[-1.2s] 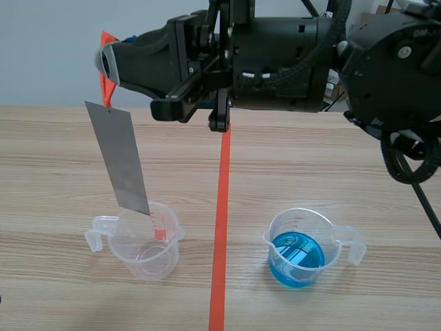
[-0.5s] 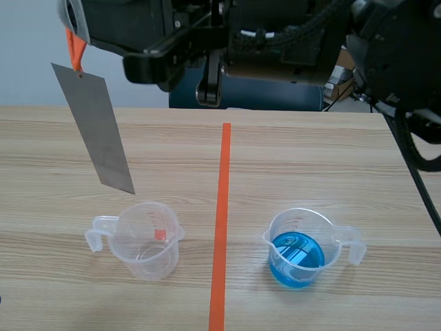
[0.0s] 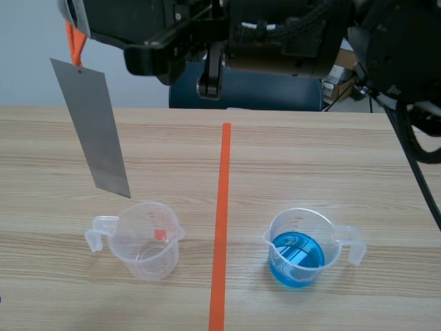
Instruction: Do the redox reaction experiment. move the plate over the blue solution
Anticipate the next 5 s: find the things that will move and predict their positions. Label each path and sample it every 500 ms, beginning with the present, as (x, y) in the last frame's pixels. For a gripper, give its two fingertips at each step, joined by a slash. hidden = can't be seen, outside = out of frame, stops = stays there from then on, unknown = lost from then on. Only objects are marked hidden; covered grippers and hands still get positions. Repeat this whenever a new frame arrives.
metal plate with orange ribbon: (94, 124) (135, 123) (180, 122) (238, 126) (296, 130) (318, 137) (345, 142) (351, 153) (353, 157) (353, 160) (352, 164)
left gripper: outside outside outside outside outside outside outside (73, 148)/(71, 141) (139, 176)/(137, 170) (200, 177)/(197, 170) (220, 181)/(218, 174)
right gripper: (59, 4)/(67, 2) (113, 6)/(120, 4) (171, 10)/(177, 6) (241, 16)/(246, 11) (312, 22)/(316, 16) (346, 39)/(350, 31) (380, 54)/(384, 46) (399, 62)/(402, 53) (408, 69)/(410, 61) (406, 78)/(408, 69) (404, 82)/(406, 73)

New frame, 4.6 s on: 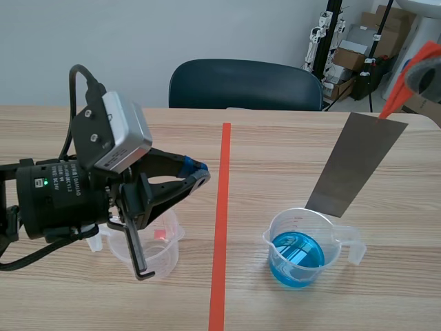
metal plate with orange ribbon: (354, 161) (351, 165) (349, 168) (347, 172) stops
left gripper: (209, 175)/(207, 168) (223, 182)/(221, 176) (237, 189)/(235, 183) (250, 197)/(249, 190) (252, 195)/(252, 189) (255, 196)/(254, 190) stops
right gripper: (405, 79)/(407, 70) (404, 83)/(406, 74) (403, 86)/(405, 77) (402, 90)/(404, 81) stops

